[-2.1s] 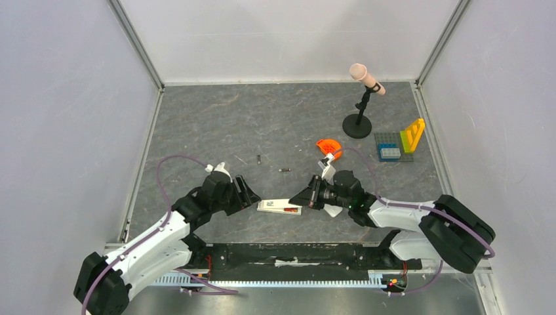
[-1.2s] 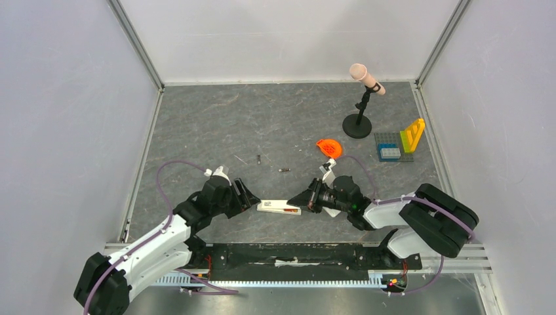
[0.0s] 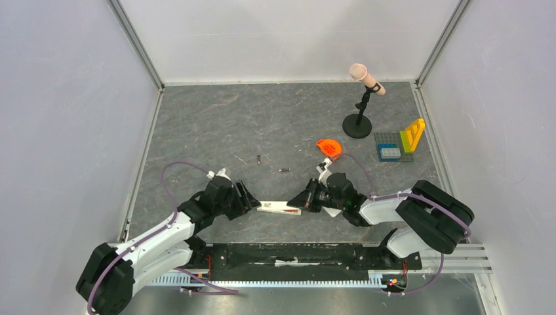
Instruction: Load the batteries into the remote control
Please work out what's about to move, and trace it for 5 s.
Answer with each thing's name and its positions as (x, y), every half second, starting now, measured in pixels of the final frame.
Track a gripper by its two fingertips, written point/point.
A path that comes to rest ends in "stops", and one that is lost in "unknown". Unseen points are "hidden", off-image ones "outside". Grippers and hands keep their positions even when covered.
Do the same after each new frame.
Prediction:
robot's left gripper: (247, 210)/(259, 203) (249, 208)/(260, 202) (249, 208)/(260, 202) (251, 207)/(260, 202) (253, 207)/(262, 203) (259, 206)/(264, 204) (261, 206)/(266, 204) stops
robot's right gripper: (289, 203)/(289, 203) (288, 202)/(288, 202) (290, 202)/(290, 202) (291, 203)/(291, 203) (291, 203)/(292, 203) (292, 204)/(292, 204) (292, 203)/(296, 204) (298, 202)/(306, 204) (308, 205)/(316, 206) (307, 205)/(309, 206) (306, 207)/(306, 207)

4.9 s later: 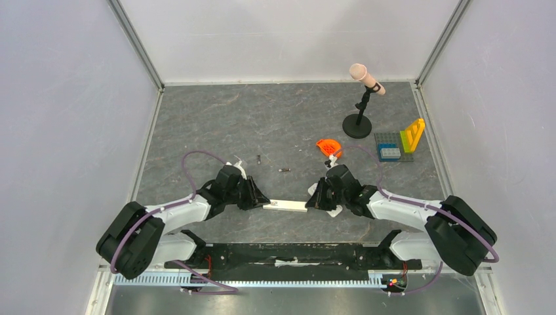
slim white remote control: (285, 205) (283, 205) (280, 204) (280, 204) (279, 202) (271, 196) (254, 178) (251, 178) (242, 175) (231, 185) (221, 191)
robot's left gripper: (265, 205)/(268, 203) (262, 203)/(266, 201) (242, 190)/(255, 186) (226, 185)/(240, 180) (222, 188)/(236, 183) (221, 186)/(235, 181) (234, 173)/(244, 174) (251, 168)/(255, 170) (247, 168)/(250, 168) (223, 179)/(229, 176) (217, 184)/(222, 181)
robot's right gripper: (306, 207)/(306, 207) (305, 205)/(305, 205) (296, 194)/(309, 190) (287, 214)/(296, 194) (291, 208)/(293, 201) (282, 206)/(286, 200) (262, 192)/(264, 188) (263, 197)/(263, 194) (263, 198)/(268, 190) (302, 183)/(324, 176) (315, 196)/(334, 184)

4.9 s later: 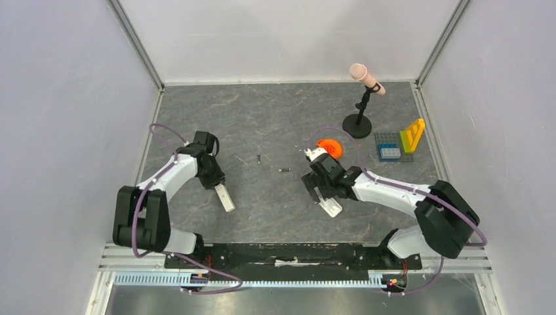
wide white remote control: (326, 200) (331, 197) (325, 198) (312, 201) (299, 205) (292, 209) (290, 213) (289, 212) (281, 213) (280, 214) (285, 219)
small white battery cover: (331, 206) (335, 203) (330, 205) (317, 208) (305, 211) (298, 214) (296, 216) (295, 215) (287, 216) (286, 216) (291, 222)
robot's left gripper: (217, 186)/(222, 183) (214, 182)/(222, 178) (207, 181)/(220, 175) (223, 171)/(235, 167) (254, 191)/(263, 187) (270, 198)/(278, 194) (280, 203)/(282, 202) (281, 204)/(283, 203) (270, 208)/(272, 208) (269, 209)/(271, 209) (274, 211)/(275, 212)
robot's right gripper: (316, 195)/(336, 184) (316, 196)/(333, 186) (316, 196)/(333, 187) (316, 197)/(326, 191) (291, 205)/(300, 198) (278, 208)/(285, 198) (278, 211)/(284, 200) (278, 212)/(290, 195) (291, 209)/(299, 207) (285, 213)/(297, 209) (278, 218)/(283, 198)

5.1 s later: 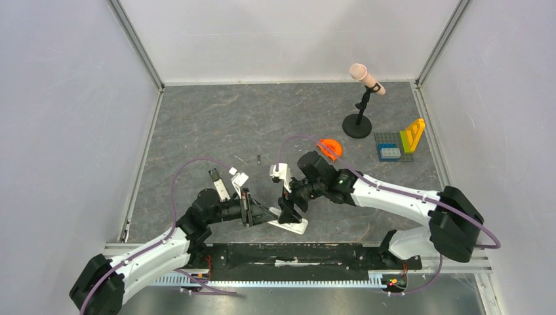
wide white remote control: (288, 221) (288, 207) (288, 192) (296, 167) (290, 168) (287, 171) (289, 183) (291, 196) (293, 210) (290, 204) (290, 200)
small white battery cover: (294, 224) (290, 204) (287, 185) (299, 159) (293, 160) (291, 163) (293, 176) (297, 191) (301, 206) (298, 202) (298, 199)
robot's left gripper: (275, 214)/(276, 216) (274, 211)/(277, 216) (258, 181)/(264, 185) (267, 180)/(273, 183) (279, 175)/(283, 177) (282, 178)/(283, 178) (284, 193)/(285, 194) (286, 208)/(286, 209) (284, 213)/(284, 215) (283, 197)/(284, 200) (282, 192)/(283, 194)
robot's right gripper: (279, 221)/(281, 204) (285, 230)/(284, 224) (275, 205)/(278, 201) (287, 163)/(290, 166) (281, 162)/(283, 166) (277, 163)/(282, 169) (292, 168)/(304, 164) (292, 207)/(293, 188) (294, 207)/(294, 202) (292, 198)/(292, 195) (291, 193)/(292, 192)

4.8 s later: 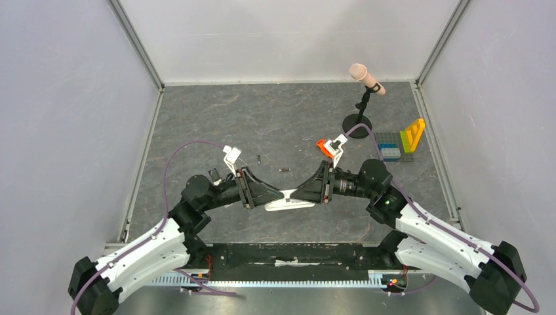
wide white remote control: (289, 200) (290, 199) (291, 200) (290, 206) (285, 215) stops
small white battery cover: (298, 199) (299, 198) (299, 199) (297, 205) (292, 214) stops
robot's left gripper: (282, 192)/(283, 194) (282, 192)/(282, 194) (284, 198)/(284, 199) (285, 203)/(286, 203) (279, 216)/(282, 215) stops
robot's right gripper: (291, 194)/(292, 192) (293, 192)/(293, 191) (293, 192)/(293, 191) (296, 184)/(306, 181) (302, 201)/(312, 199) (297, 216)/(302, 215) (295, 215)/(299, 214) stops

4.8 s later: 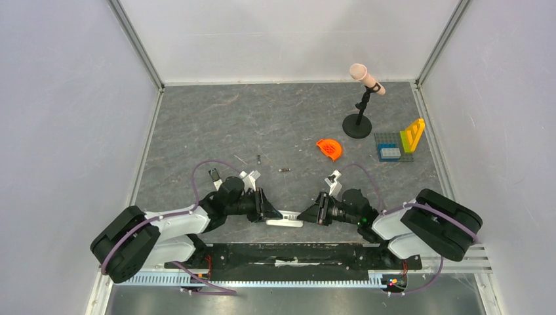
wide white remote control: (284, 218) (283, 214) (283, 214) (282, 215) (283, 218) (282, 211) (281, 198) (275, 189) (243, 183) (233, 191) (234, 192)
small white battery cover: (292, 217) (290, 211) (293, 198) (293, 191) stops
robot's left gripper: (279, 217)/(282, 216) (277, 214)/(280, 213) (278, 213)/(281, 212) (279, 210)/(282, 211) (278, 214)/(280, 216) (279, 206)/(281, 212) (279, 181)/(282, 184) (282, 177)/(283, 178) (241, 172)/(245, 172) (230, 181)/(234, 180) (230, 181)/(234, 180)
robot's right gripper: (296, 218)/(298, 218) (296, 207)/(298, 207) (298, 191)/(309, 190) (291, 214)/(299, 198) (295, 226)/(295, 219) (291, 220)/(291, 218) (290, 206)/(290, 204) (287, 202)/(287, 200) (277, 175)/(285, 168) (278, 175)/(283, 166) (283, 170)/(286, 164)

